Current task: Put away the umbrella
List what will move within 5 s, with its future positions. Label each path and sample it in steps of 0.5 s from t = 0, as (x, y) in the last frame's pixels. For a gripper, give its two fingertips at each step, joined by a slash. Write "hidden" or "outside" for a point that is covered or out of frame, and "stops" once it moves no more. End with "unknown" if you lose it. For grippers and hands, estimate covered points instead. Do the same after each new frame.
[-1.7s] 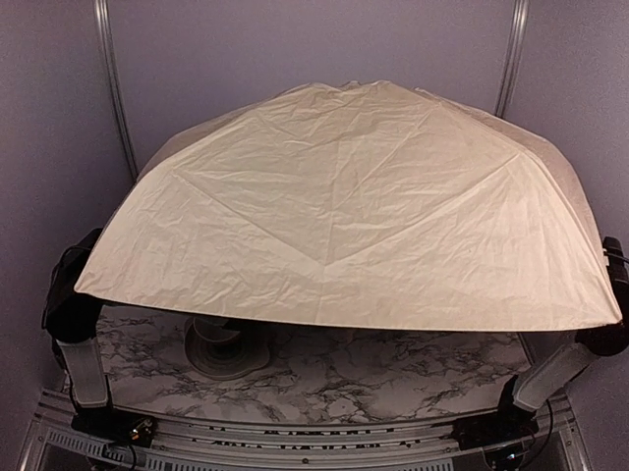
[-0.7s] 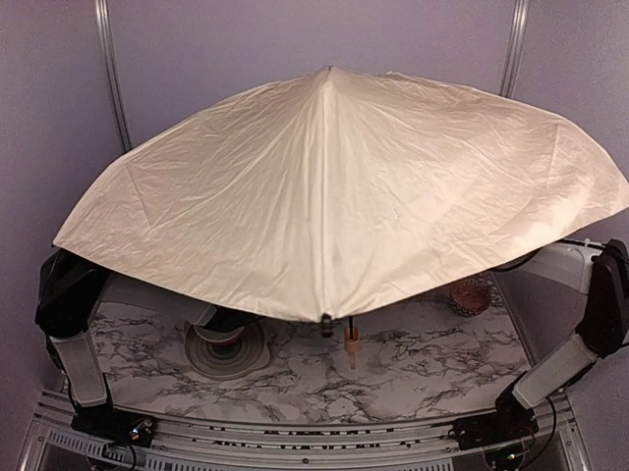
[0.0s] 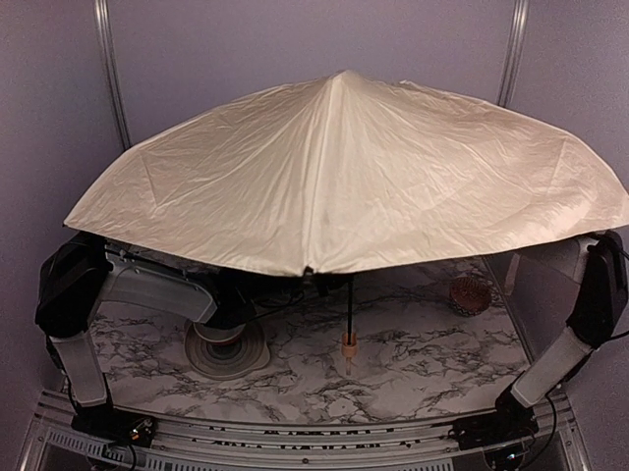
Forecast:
beige umbrella with black lining: (349, 186) (349, 192) (349, 198) (347, 200) (345, 206) (345, 205) (346, 198) (346, 192) (334, 162) (328, 139) (342, 157)
robot's left gripper: (370, 255)/(371, 256) (369, 255)/(370, 256) (369, 256)/(370, 256) (365, 253)/(366, 254) (361, 254)/(362, 255) (355, 260)/(357, 261) (353, 259)/(354, 260) (351, 244)/(353, 245) (342, 230)/(344, 231) (332, 220)/(334, 221) (333, 236)/(335, 236)
robot's right gripper: (349, 133)/(352, 127) (347, 134)/(349, 130) (346, 137)/(350, 132) (347, 140)/(348, 139) (341, 146)/(344, 145) (338, 157)/(343, 156) (338, 176)/(348, 172) (343, 161)/(376, 156) (353, 167)/(384, 162) (349, 160)/(382, 155) (348, 152)/(375, 152)

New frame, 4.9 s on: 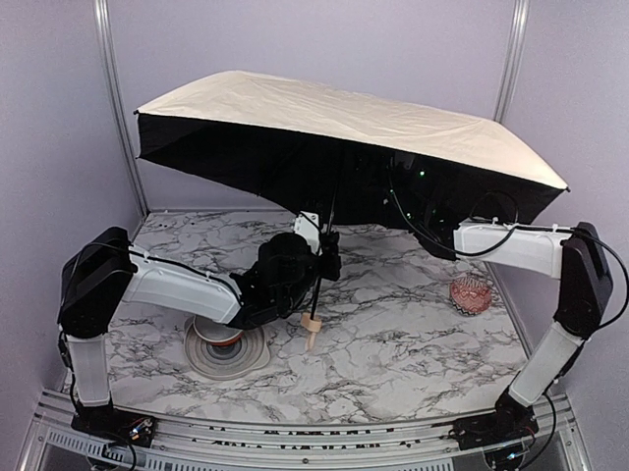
beige umbrella with black lining: (342, 156) (343, 160) (344, 163) (346, 164) (342, 182) (342, 226) (336, 262) (338, 261) (340, 255) (341, 247) (344, 247)
robot's left gripper: (333, 235)/(335, 235) (331, 239)/(334, 240) (332, 239)/(334, 239) (333, 240)/(336, 241) (336, 240)/(338, 241) (346, 257)/(347, 258) (340, 266)/(341, 267) (340, 273)/(341, 274) (341, 276)/(342, 277) (340, 274)/(341, 275) (344, 271)/(345, 272)
robot's right gripper: (352, 149)/(378, 150) (346, 154)/(369, 153) (343, 149)/(366, 150) (338, 155)/(360, 155) (339, 153)/(345, 153) (334, 173)/(340, 170) (329, 185)/(334, 180) (334, 199)/(340, 195) (337, 206)/(343, 203) stops

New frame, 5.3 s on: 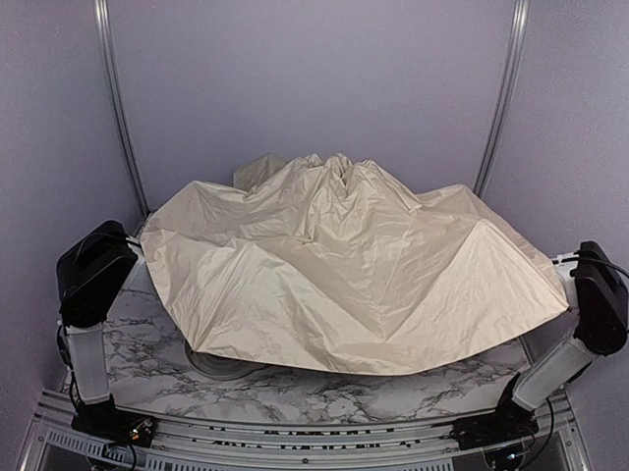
beige umbrella with black lining: (349, 265) (354, 255) (356, 226) (357, 232) (356, 251) (359, 267) (392, 239) (428, 211) (429, 233) (398, 234) (359, 226)
robot's left gripper: (346, 237)/(347, 238) (335, 237)/(343, 243) (334, 240)/(348, 252) (349, 251)/(350, 252) (342, 245)/(343, 246) (340, 249)/(341, 250) (330, 243)/(344, 258) (294, 281)/(303, 312) (247, 236)/(271, 262) (292, 245)/(312, 264) (320, 228)/(334, 245)
robot's right gripper: (326, 225)/(331, 221) (331, 207)/(336, 204) (337, 166)/(343, 163) (339, 165)/(344, 162) (334, 206)/(339, 203) (333, 214)/(338, 210) (380, 196)/(385, 195) (423, 157)/(428, 156) (397, 167)/(402, 162) (339, 235)/(341, 228) (329, 229)/(332, 222)

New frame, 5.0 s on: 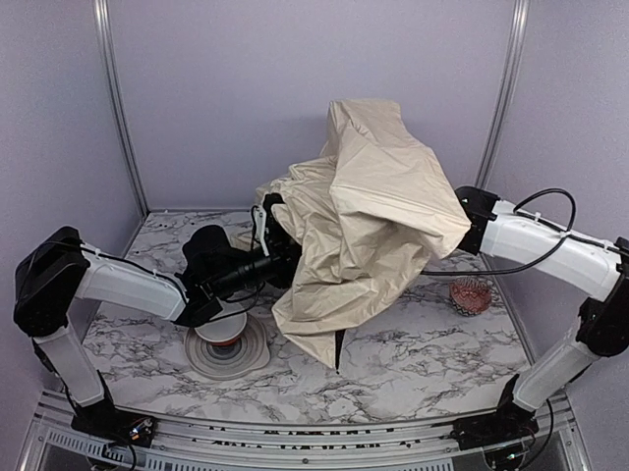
beige umbrella with black lining: (359, 228) (365, 201) (371, 175) (340, 290) (315, 352) (303, 353) (300, 349) (300, 347) stops
robot's left gripper: (317, 233)/(332, 250) (329, 220)/(345, 238) (281, 241)/(301, 266) (222, 241)/(251, 257) (280, 218)/(307, 240) (315, 279)/(319, 285) (311, 330)/(313, 339) (302, 332)/(305, 344) (297, 332)/(302, 352) (286, 319)/(295, 356) (267, 311)/(278, 358)
robot's right gripper: (329, 233)/(331, 225) (378, 179)/(383, 173) (386, 173)/(390, 167) (369, 287)/(369, 280) (337, 349)/(336, 335) (340, 370)/(339, 329) (368, 275)/(398, 232) (359, 300)/(380, 279) (351, 326)/(366, 309) (343, 325)/(350, 312) (342, 302)/(342, 302)

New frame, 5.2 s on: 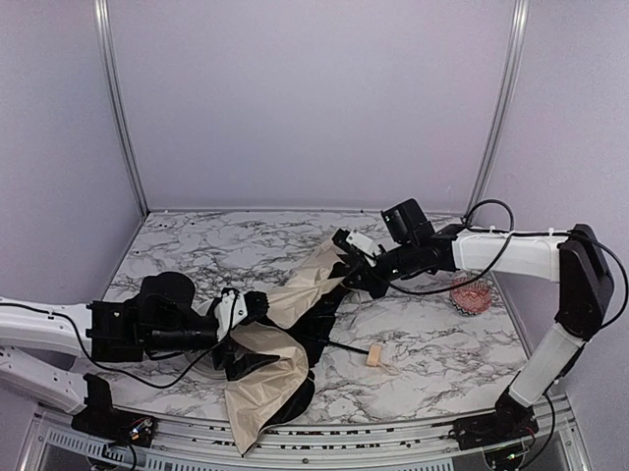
beige umbrella with black lining: (298, 342) (299, 340) (310, 329) (325, 312) (329, 310) (324, 320) (324, 321) (323, 322) (321, 320) (324, 316) (329, 312)
robot's left gripper: (264, 309)/(278, 358) (283, 278)/(298, 328) (270, 336)/(276, 370) (324, 319)/(331, 348) (332, 288)/(344, 313) (286, 286)/(301, 316) (244, 272)/(270, 287) (246, 274)/(270, 290) (274, 305)/(294, 330) (297, 334)/(299, 339) (298, 346)/(298, 347)
robot's right gripper: (345, 284)/(345, 284) (368, 267)/(368, 267) (384, 225)/(384, 225) (381, 166)/(381, 166) (362, 200)/(362, 200) (348, 267)/(348, 267) (291, 382)/(291, 380) (270, 403)/(279, 360) (364, 317)/(393, 294) (365, 338)/(385, 317) (369, 324)/(370, 324)

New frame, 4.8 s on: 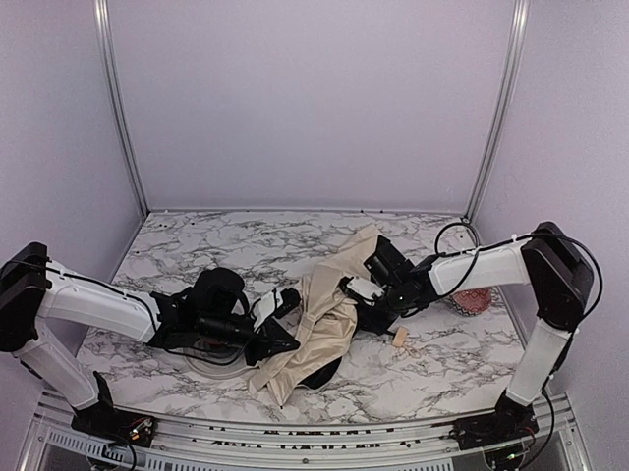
beige umbrella with black lining: (325, 316) (338, 294) (358, 249) (361, 257) (348, 296) (327, 353) (323, 356) (321, 356) (321, 351) stops
robot's left gripper: (298, 345)/(298, 345) (288, 338)/(288, 338) (289, 331)/(289, 331) (310, 276)/(310, 276) (319, 265)/(319, 265) (320, 261)/(320, 261) (322, 255)/(322, 255) (267, 184)/(298, 203) (275, 233)/(290, 255) (306, 297)/(313, 308) (350, 302)/(350, 303)
robot's right gripper: (363, 327)/(368, 321) (381, 302)/(382, 301) (402, 244)/(403, 243) (403, 276)/(403, 274) (380, 360)/(380, 358) (367, 372)/(366, 370) (361, 375)/(360, 373) (362, 364)/(362, 362) (363, 359)/(363, 357) (362, 354)/(362, 353) (348, 350)/(348, 349)

